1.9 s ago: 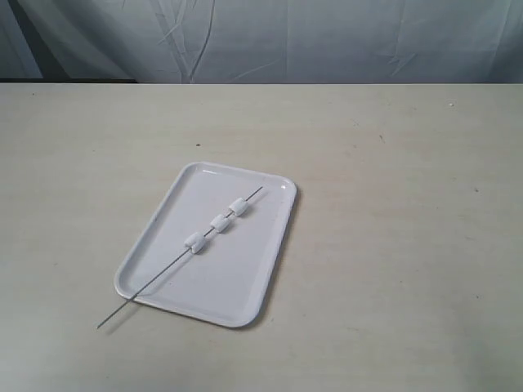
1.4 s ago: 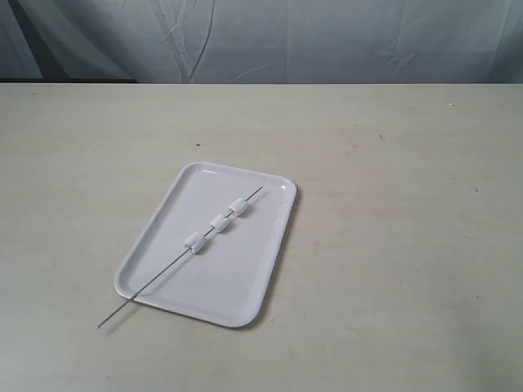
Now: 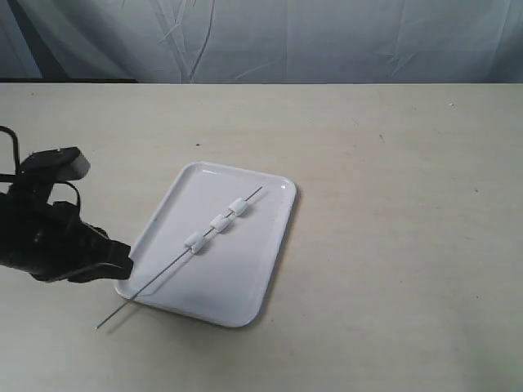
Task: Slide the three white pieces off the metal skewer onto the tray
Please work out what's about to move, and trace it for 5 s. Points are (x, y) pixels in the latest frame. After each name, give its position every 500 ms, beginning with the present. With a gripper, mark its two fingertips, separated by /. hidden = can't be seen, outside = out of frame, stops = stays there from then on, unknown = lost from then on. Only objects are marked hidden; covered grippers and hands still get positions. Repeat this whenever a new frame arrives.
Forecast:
metal skewer: (180, 257) (180, 257) (179, 263) (177, 269) (172, 275) (161, 266) (157, 263) (152, 268) (144, 272) (138, 276) (138, 280)
white marshmallow piece: (239, 207) (239, 207) (238, 210) (237, 214) (235, 218) (230, 207) (227, 201) (222, 202) (215, 198) (207, 196) (198, 195)
white marshmallow piece: (220, 223) (220, 223) (219, 227) (218, 232) (215, 237) (209, 225) (206, 220) (201, 222) (194, 221) (187, 220) (180, 220)
white marshmallow piece: (195, 242) (195, 242) (195, 247) (194, 253) (190, 258) (180, 248) (176, 244) (171, 247) (164, 249) (158, 250) (155, 251)
robot's left gripper: (119, 266)/(128, 267) (135, 254)/(156, 265) (148, 262)/(166, 276) (159, 278)/(161, 279) (160, 297)/(161, 298) (146, 281)/(147, 282) (144, 284)/(145, 284) (143, 288)/(144, 289) (132, 297)/(133, 297) (130, 300)/(131, 301) (133, 297)/(135, 297)
robot's right gripper: outside outside outside outside outside outside outside outside (368, 154)/(368, 154) (237, 193)/(237, 193) (206, 197)/(220, 214)

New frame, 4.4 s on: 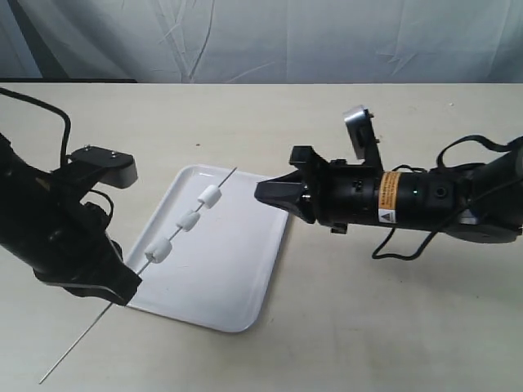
metal skewer: (138, 275) (137, 279) (141, 282) (150, 286) (153, 298) (148, 315) (130, 328) (113, 341) (122, 333) (136, 315) (150, 296)
white marshmallow piece: (210, 196) (197, 194) (200, 198) (211, 201) (217, 205) (219, 209) (222, 208) (225, 207) (192, 229) (181, 224) (170, 220)
white marshmallow piece: (189, 220) (179, 220) (183, 222) (196, 223) (199, 233) (191, 248) (169, 264) (147, 280) (155, 274) (168, 255) (181, 235)
white marshmallow piece: (159, 250) (154, 251) (159, 253) (171, 255) (174, 266) (166, 283) (145, 302) (123, 321) (132, 311) (147, 291) (161, 271)
robot's left gripper: (130, 294)/(132, 294) (133, 297)/(135, 297) (135, 300)/(136, 300) (150, 302)/(151, 303) (155, 305)/(156, 306) (144, 348)/(146, 349) outside (105, 380)/(107, 381) (110, 369)/(112, 369) (126, 339)/(128, 339) (146, 321)/(148, 321)
robot's right gripper: (259, 192)/(259, 192) (212, 196)/(226, 213) (200, 186)/(212, 205) (202, 187)/(215, 206) (205, 193)/(211, 202) (205, 197)/(212, 204) (215, 188)/(223, 194) (201, 191)/(222, 208) (203, 201)/(223, 218) (174, 224)/(196, 241) (160, 233)/(182, 250)

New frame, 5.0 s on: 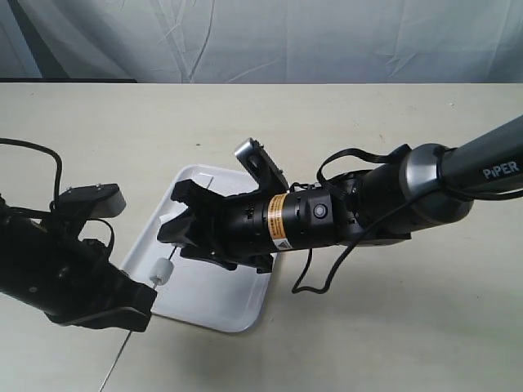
metal skewer: (150, 296) (148, 325) (146, 354) (143, 352) (141, 329) (163, 288) (171, 277) (170, 274) (171, 299) (160, 332) (150, 365)
white marshmallow piece: (181, 235) (194, 231) (206, 228) (199, 225) (178, 224) stops
white marshmallow piece: (161, 271) (157, 303) (153, 334) (151, 333) (149, 309) (172, 266) (181, 249) (181, 247) (188, 247) (204, 236) (220, 225)
robot's left gripper: (146, 321)/(148, 321) (150, 325)/(151, 326) (140, 388)/(141, 388) outside (141, 368)/(142, 368) (164, 317)/(166, 317) (175, 296)/(176, 296) (174, 293)/(176, 293) (173, 321)/(174, 321) (156, 359)/(157, 359) outside
robot's right gripper: (160, 233)/(182, 250) (177, 240)/(190, 248) (192, 236)/(205, 244) (197, 215)/(217, 226) (166, 220)/(196, 240) (161, 229)/(192, 250) (164, 240)/(185, 252) (166, 241)/(183, 251) (177, 241)/(191, 249) (192, 221)/(205, 228) (217, 209)/(229, 217)

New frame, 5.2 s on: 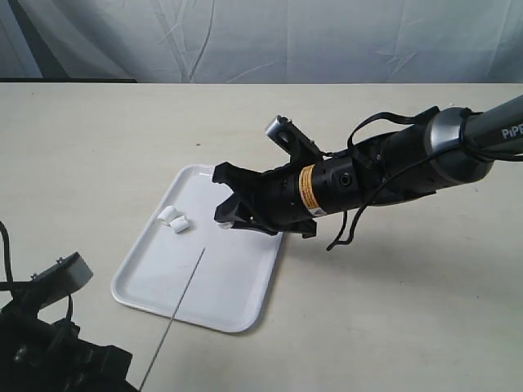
metal skewer: (146, 376) (152, 343) (175, 304) (186, 305) (205, 301) (218, 297) stops
white marshmallow piece: (226, 221) (195, 228) stops
robot's left gripper: outside (163, 354)/(164, 354) (179, 318)/(181, 317) (183, 313)/(189, 312) (182, 307)/(208, 305) (191, 277)/(194, 277) (43, 140)/(43, 140) outside (4, 210)/(4, 210) (13, 217)/(13, 217) outside
robot's right gripper: (216, 214)/(229, 221) (186, 212)/(212, 228) (174, 188)/(203, 200) (178, 193)/(208, 202) (181, 201)/(211, 208) (184, 194)/(215, 192) (182, 145)/(190, 144) (213, 184)/(215, 183) (238, 171)/(238, 171) (324, 163)/(324, 163) (468, 139)/(468, 139)

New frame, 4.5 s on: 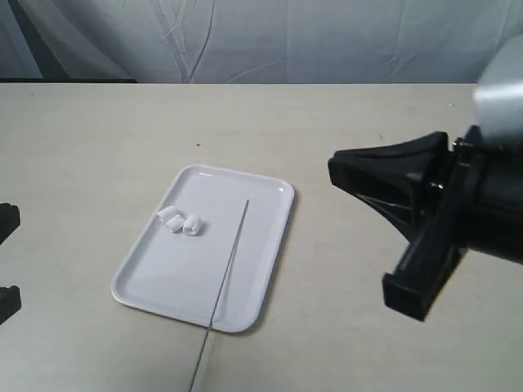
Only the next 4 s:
robot's left gripper: (13, 217)/(13, 217) outside outside outside outside outside outside outside outside
robot's right gripper: (331, 168)/(331, 168) (477, 146)/(477, 146) outside outside outside outside outside stops

